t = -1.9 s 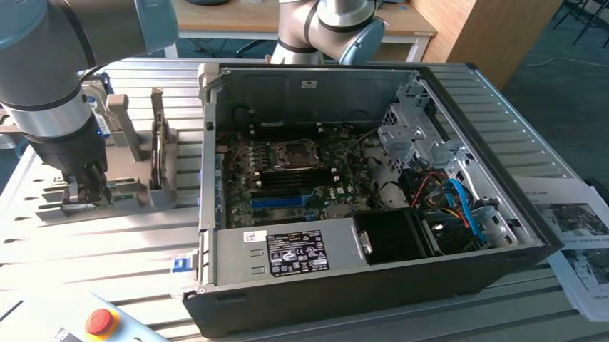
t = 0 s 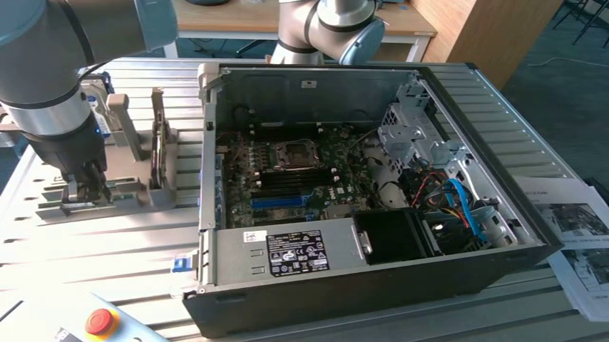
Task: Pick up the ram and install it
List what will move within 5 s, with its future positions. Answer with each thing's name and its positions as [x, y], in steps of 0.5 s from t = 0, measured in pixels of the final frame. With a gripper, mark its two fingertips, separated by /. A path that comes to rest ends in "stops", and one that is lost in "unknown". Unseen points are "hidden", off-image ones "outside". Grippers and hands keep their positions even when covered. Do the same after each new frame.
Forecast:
green RAM stick: [88, 202] [86, 200] [84, 198] [82, 195] [79, 192] [76, 188] [72, 182] [68, 176] [63, 169] [58, 163] [53, 156]
gripper: [102, 200]/[102, 200] [101, 197]/[101, 198] [99, 195]/[99, 196] [98, 192]/[98, 193] [96, 189]/[96, 190] [94, 186]/[94, 186] [92, 181]/[91, 182] [89, 176]/[89, 177] [85, 170]/[85, 171] [81, 163]/[81, 164] [76, 154]/[76, 155]

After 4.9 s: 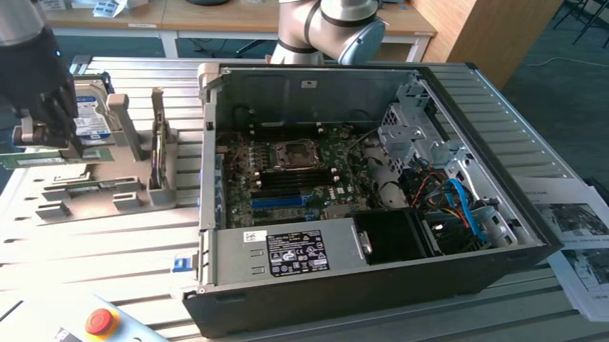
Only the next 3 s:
green RAM stick: [54, 158] [48, 148] [42, 138] [35, 129] [29, 120] [27, 117] [26, 115]
gripper: [77, 156]/[77, 157] [72, 146]/[71, 147] [66, 137]/[66, 138] [61, 128]/[61, 129] [57, 120]/[56, 121] [53, 114]/[53, 115] [53, 114]/[53, 115]

